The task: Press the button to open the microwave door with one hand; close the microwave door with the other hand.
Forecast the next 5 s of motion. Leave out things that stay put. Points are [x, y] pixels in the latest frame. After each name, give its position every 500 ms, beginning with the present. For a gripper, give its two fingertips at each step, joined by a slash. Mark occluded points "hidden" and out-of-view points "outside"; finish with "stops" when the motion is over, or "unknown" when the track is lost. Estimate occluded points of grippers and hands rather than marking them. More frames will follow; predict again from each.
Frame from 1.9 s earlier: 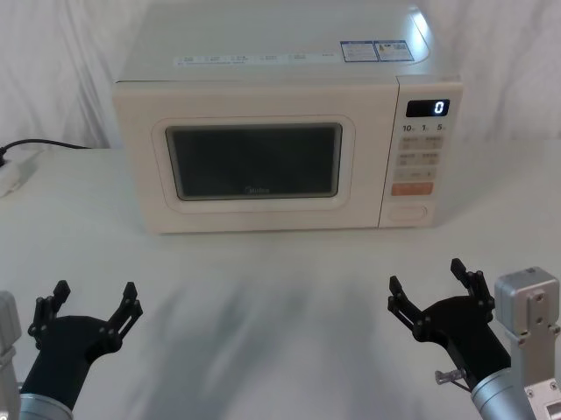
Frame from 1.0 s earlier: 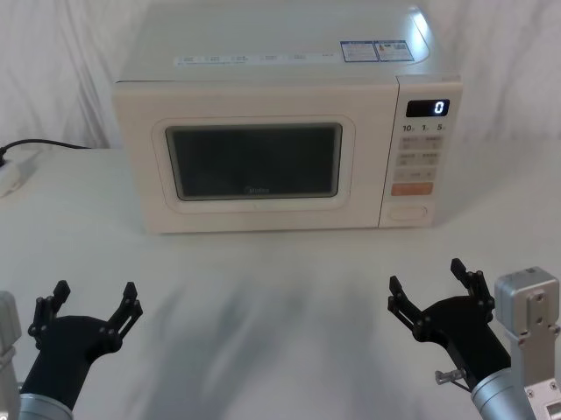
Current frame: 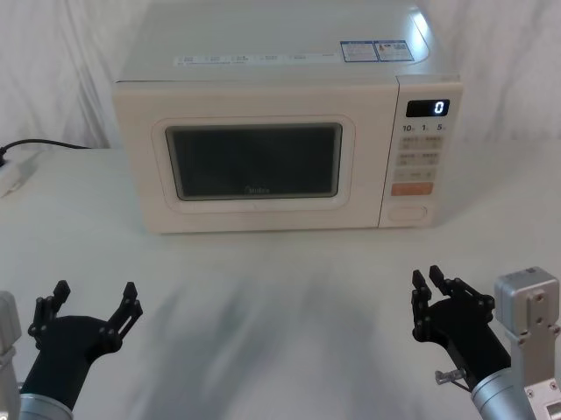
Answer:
robot's right gripper: [415, 267]/[429, 263] [423, 268]/[425, 267] [425, 261]/[427, 261] [418, 244]/[420, 243] [418, 225]/[420, 225] [416, 215]/[417, 215] [416, 207]/[417, 207] [413, 205]/[414, 205] stops

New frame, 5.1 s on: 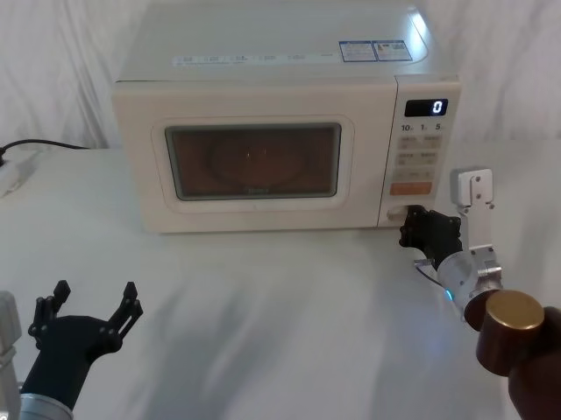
cream microwave door: [259, 156] [259, 187] [215, 234] [183, 254] stops
robot's left gripper: [62, 281]/[125, 282] [62, 281]/[125, 282] [62, 281]/[125, 282] [62, 281]/[125, 282] [62, 281]/[125, 282] [62, 281]/[125, 282] [62, 281]/[125, 282] [62, 281]/[125, 282] [72, 280]/[117, 281] [85, 282]/[101, 282] [91, 285]/[93, 285]
robot's right gripper: [410, 202]/[411, 202] [412, 202]/[413, 202] [417, 201]/[418, 201] [419, 208]/[420, 208] [421, 217]/[422, 216] [424, 228]/[426, 227] [428, 232]/[430, 232] stops

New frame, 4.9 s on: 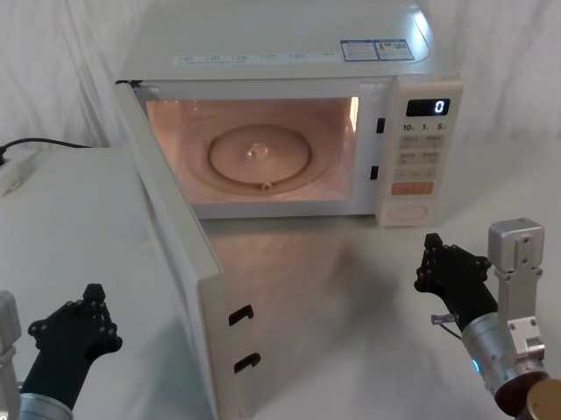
cream microwave door: [183, 254] [183, 254] [183, 254] [185, 253] [191, 251] [225, 226] [251, 202] [259, 185] [259, 177] [259, 169] [259, 162]
robot's left gripper: [91, 285]/[93, 285] [90, 282]/[92, 282] [96, 247]/[98, 247] [110, 211]/[112, 211] [146, 187]/[148, 188] [193, 171]/[195, 171] [239, 158]/[240, 158] [268, 145]/[270, 146] [283, 134]/[285, 135] [287, 122]/[288, 122] [286, 113]/[288, 113]

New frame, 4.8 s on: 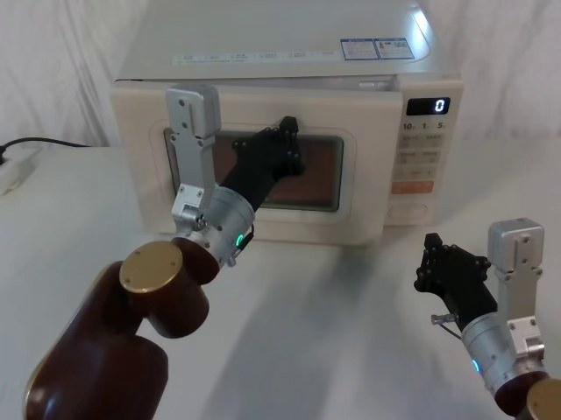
robot's left gripper: [290, 117]/[292, 117] [283, 110]/[284, 110] [281, 106]/[282, 106] [282, 104]/[284, 104] [283, 101]/[285, 102] [286, 106]/[288, 106] [267, 130]/[269, 131] [227, 163]/[229, 163] [176, 205]/[178, 205] [157, 234]/[159, 234] [156, 234]/[157, 234]

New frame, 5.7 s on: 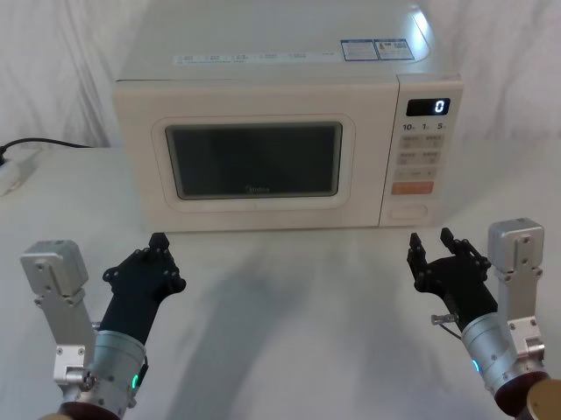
robot's left gripper: [157, 234]/[158, 234] [157, 234]/[159, 234] [147, 231]/[172, 229] [135, 232]/[184, 229] stops
robot's right gripper: [414, 230]/[440, 227] [402, 232]/[452, 225] stops

